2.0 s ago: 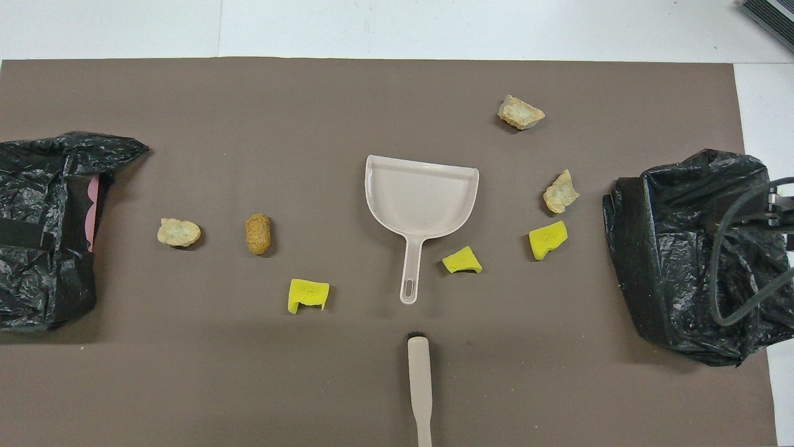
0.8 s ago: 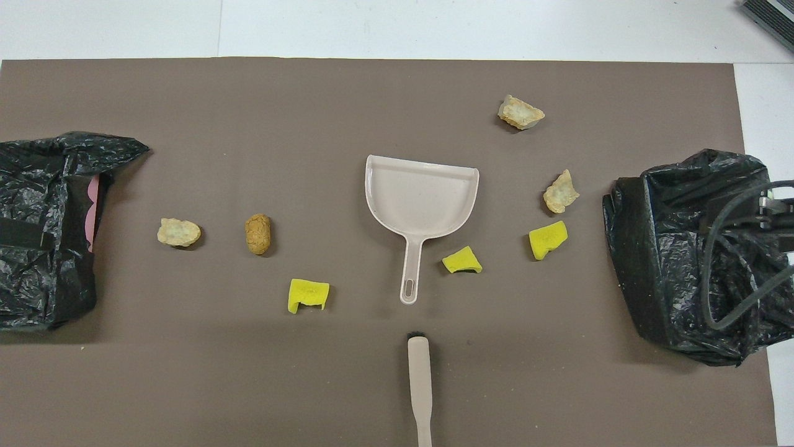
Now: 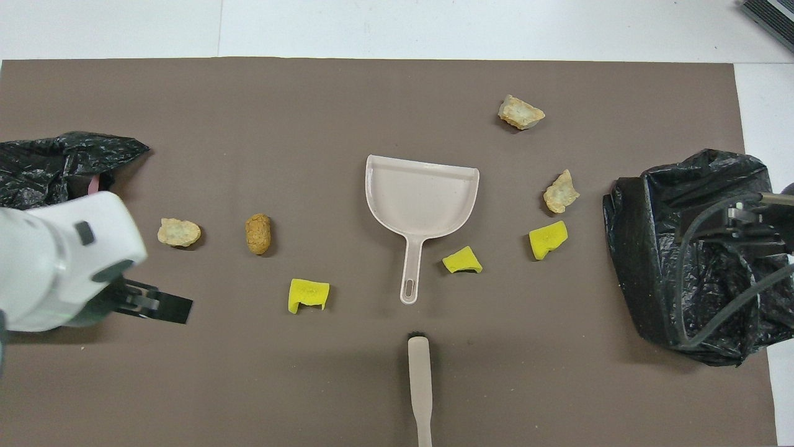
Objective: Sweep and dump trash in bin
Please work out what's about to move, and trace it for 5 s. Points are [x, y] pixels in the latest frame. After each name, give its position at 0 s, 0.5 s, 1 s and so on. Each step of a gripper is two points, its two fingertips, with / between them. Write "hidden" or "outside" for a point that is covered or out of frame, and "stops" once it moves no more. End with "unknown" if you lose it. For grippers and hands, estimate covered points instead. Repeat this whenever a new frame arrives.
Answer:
beige dustpan: [419, 211] [419, 211] [419, 211] [419, 211] [419, 211] [419, 211] [422, 207] [417, 186] [426, 198] [416, 216] [416, 238]
beige hand brush: [421, 402] [421, 402] [421, 402] [421, 402] [421, 402] [421, 402] [417, 401] [390, 389] [332, 333] [259, 281] [193, 250]
robot's left gripper: [174, 305]/[108, 289] [314, 373]/[255, 358] [388, 415]/[334, 408] outside outside [446, 446]/[416, 446] [432, 446]/outside [408, 433]/[395, 436] [352, 371]/[339, 375] [281, 307]/[268, 313] [208, 277]/[194, 282]
robot's right gripper: [758, 246]/[682, 235] [689, 228]/[617, 219] [547, 220]/[487, 208] [474, 239]/[423, 226] [447, 270]/[402, 262] [433, 280]/[398, 275] [421, 278]/[405, 276] [445, 249]/[428, 253] [486, 249]/[473, 258] [491, 251]/[481, 265] [498, 244]/[495, 261]

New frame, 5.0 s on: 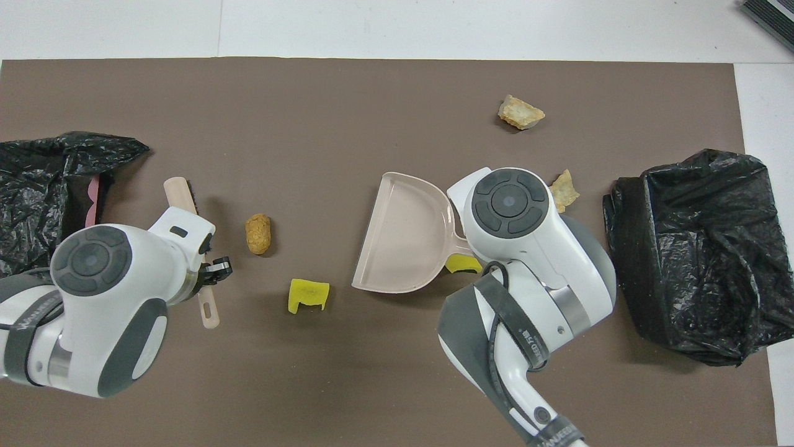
beige dustpan: [416, 237] [413, 260] [412, 269] [412, 269] [413, 266] [414, 263] [416, 262] [419, 263] [419, 270] [424, 273] [433, 270]
beige hand brush: [193, 250] [144, 253] [152, 260] [185, 264] [304, 291] [366, 310] [350, 319] [318, 353] [325, 378] [347, 355] [385, 317]
pale oblong nugget: hidden [179, 232] [179, 237] [206, 241] [323, 264] [388, 284] [393, 281] [395, 284] [398, 291] [405, 297] [424, 295]
brown oval nugget: [258, 233] [258, 233] [258, 233] [258, 233] [331, 240] [387, 255] [391, 253] [393, 254] [394, 262] [398, 268] [411, 264]
notched yellow sponge piece: [308, 294] [308, 294] [308, 294] [308, 294] [321, 298] hidden hidden [355, 349] [354, 348] [361, 317] [392, 287]
small yellow sponge piece: [462, 261] [462, 261] [462, 261] [462, 261] [462, 261] [465, 262] [466, 262] [468, 262] [469, 262] [473, 262] [481, 260]
robot's left gripper: [209, 277]/[195, 282] [155, 283]/[141, 286] [160, 291]/[146, 293] [229, 298]/[216, 299] [312, 319]/[299, 320] [384, 339]/[371, 341] [348, 338]/[335, 342] [348, 394]/[336, 404] [375, 415]/[365, 426] [394, 344]/[386, 355] [429, 327]/[420, 335]
robot's right gripper: [498, 244]/[495, 261] [489, 239]/[491, 256] [485, 241]/[488, 258] [486, 242]/[488, 258] [487, 242]/[489, 258] [489, 241]/[491, 257] [493, 236]/[495, 252] [492, 236]/[495, 252] [491, 237]/[496, 252] [497, 237]/[503, 252] [509, 232]/[515, 247]

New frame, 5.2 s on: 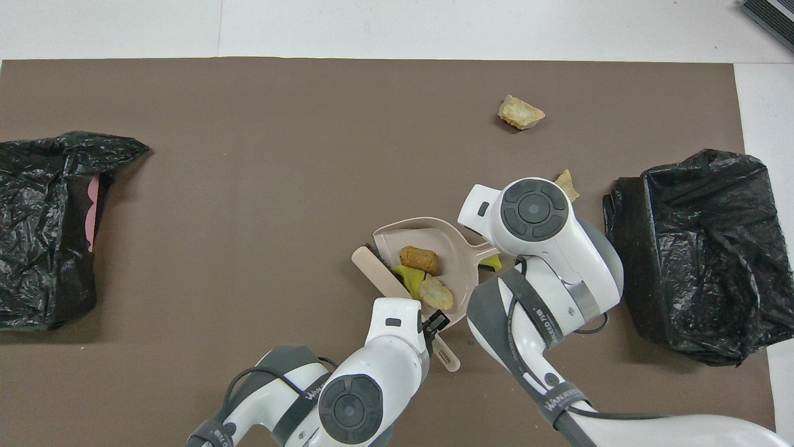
beige dustpan: [437, 267] [438, 262] [441, 251] [445, 240] [546, 227] [668, 249] [753, 269] [777, 266] [776, 258] [773, 261] [769, 267]
beige hand brush: [403, 305] [395, 302] [372, 302] [368, 309] [392, 355] [400, 369] stops
pale oblong nugget: [435, 293] [452, 281] [448, 268] [453, 259] [548, 251] [669, 274] [758, 295] [787, 292] [780, 284] [745, 292] [705, 305]
brown oval nugget: [419, 260] [427, 235] [431, 222] [436, 211] [534, 195] [656, 214] [745, 234] [773, 232] [773, 225] [732, 230] [681, 236]
notched yellow sponge piece: [411, 279] [423, 266] [417, 257] [421, 244] [519, 230] [643, 252] [734, 272] [761, 269] [750, 262] [715, 266] [679, 272]
robot's left gripper: [436, 322]/[426, 330] [428, 327]/[419, 335] [392, 330]/[381, 336] [390, 354]/[378, 358] [413, 396]/[400, 398] [418, 405]/[405, 408] [420, 396]/[399, 402] [410, 345]/[365, 363] [356, 276]/[312, 293] [300, 225]/[254, 237] [234, 197]/[183, 197]
robot's right gripper: [509, 232]/[515, 247] [512, 231]/[518, 246] [520, 219]/[523, 235] [536, 209]/[537, 226] [626, 203]/[627, 221] [763, 237]/[765, 255] outside outside outside outside outside

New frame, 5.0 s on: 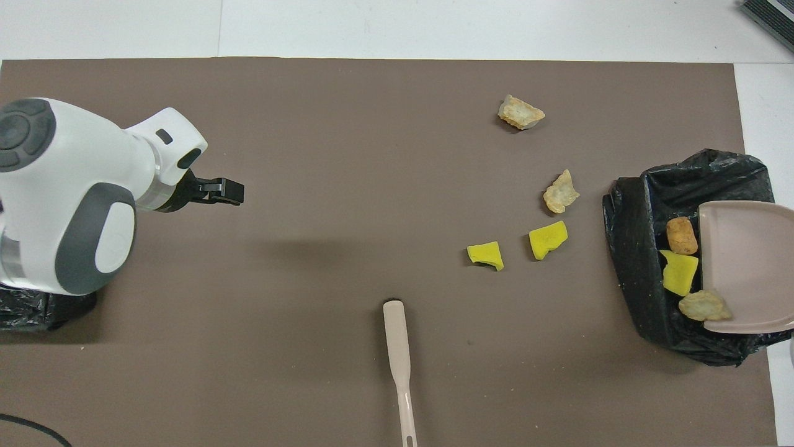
beige dustpan: [769, 267] [779, 274] [774, 254] [713, 210] [601, 143] [525, 102] [458, 112] [404, 139] [391, 163] [387, 173] [387, 173]
brown oval nugget: [681, 236] [671, 232] [687, 214] [689, 214] [689, 214] hidden hidden [689, 214] stops
robot's left gripper: [235, 197]/[184, 197] [179, 202]/[122, 193] [152, 206]/[91, 197] [136, 204]/[74, 197] [116, 214]/[52, 210] [94, 224]/[24, 220] [81, 229]/[9, 224] [90, 228]/[22, 217] [108, 235]/[44, 221] [145, 232]/[85, 215] [181, 214]/[123, 200]
robot's right gripper: outside outside outside outside [698, 184]/[682, 204] [564, 176]/[544, 185] [446, 189]/[428, 192] [401, 223]/[385, 223] [397, 230]/[381, 230] [402, 230]/[378, 231] [435, 231]/[381, 227]

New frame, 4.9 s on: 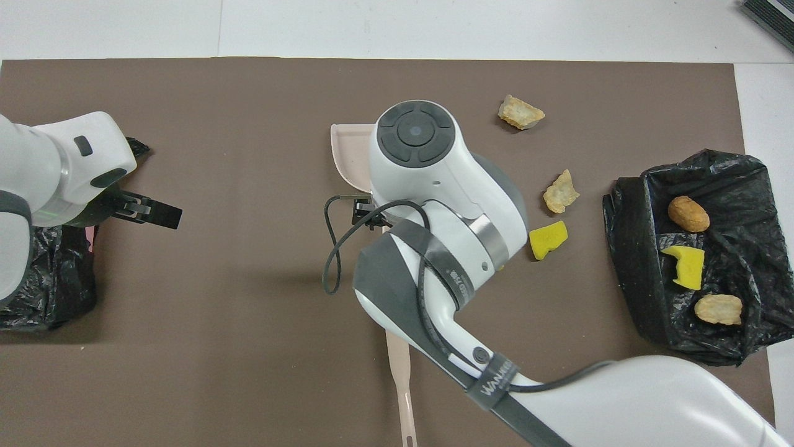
beige dustpan: [387, 173] [387, 173] [387, 173] [387, 173] [387, 172] [386, 171] [362, 162] [334, 146] [305, 153] [296, 167] [302, 182]
beige hand brush: [399, 370] [399, 370] [399, 370] [399, 370] [399, 370] [399, 370] [399, 370] [400, 370] [403, 371] [434, 367] [490, 350]
robot's left gripper: [173, 217]/[114, 203] [255, 210]/[201, 200] [348, 218]/[299, 214] [396, 225]/[349, 224] [402, 220]/[359, 220] [391, 217]/[376, 216] [369, 207]/[354, 206] [317, 195]/[303, 190] [264, 194]/[252, 184] [241, 194]/[235, 180] [256, 203]/[254, 189]
robot's right gripper: [428, 227]/[375, 224] [471, 266]/[409, 263] [483, 306]/[421, 305] [481, 385]/[423, 388] [457, 406]/[404, 411] [434, 425]/[389, 431] [423, 425]/[382, 431] [417, 428]/[391, 431] [415, 432]/[401, 433] [443, 430]/[428, 429] [523, 390]/[508, 387]

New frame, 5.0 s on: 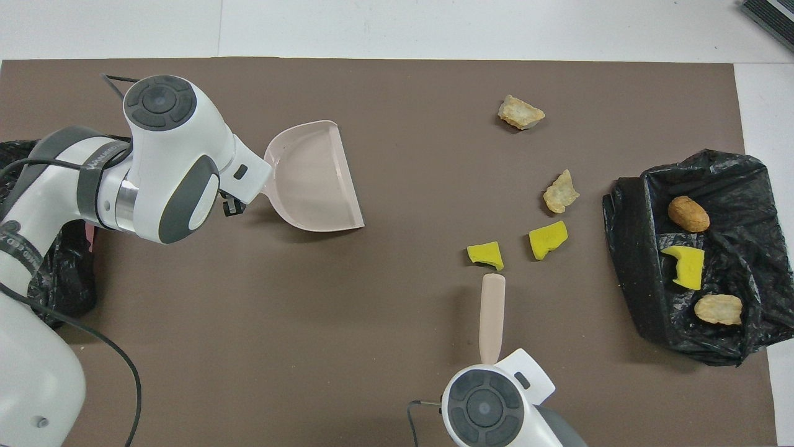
beige dustpan: [301, 181] [364, 225] [381, 241] [386, 247] [390, 257] stops
beige hand brush: [489, 351] [584, 272] [603, 238] [594, 237] [530, 263] [471, 280] [450, 265] [493, 213] [562, 146] [576, 108] [558, 109]
small yellow sponge piece: [485, 255] [485, 255] [485, 255] [484, 255] [467, 260] [398, 285] [389, 287] stops
yellow sponge wedge: [547, 238] [547, 238] [547, 238] [540, 241] [499, 257] [433, 284] [418, 288] stops
pale jagged nugget: [561, 192] [561, 192] [561, 192] [550, 194] [498, 205] [436, 225] [405, 230] [396, 231] stops
robot's left gripper: [255, 203]/[253, 188] [305, 234]/[304, 219] [325, 257]/[324, 241] [330, 271]/[327, 256] [331, 280]/[328, 265] stops
robot's right gripper: [522, 391]/[507, 388] [598, 326]/[582, 325] [628, 281]/[612, 283] [610, 288]/[596, 289] [541, 312]/[528, 313] [480, 337]/[466, 340] [455, 328]/[441, 330] [531, 261]/[518, 264] [596, 186]/[583, 192] [603, 147]/[591, 153] [571, 159]/[559, 166]

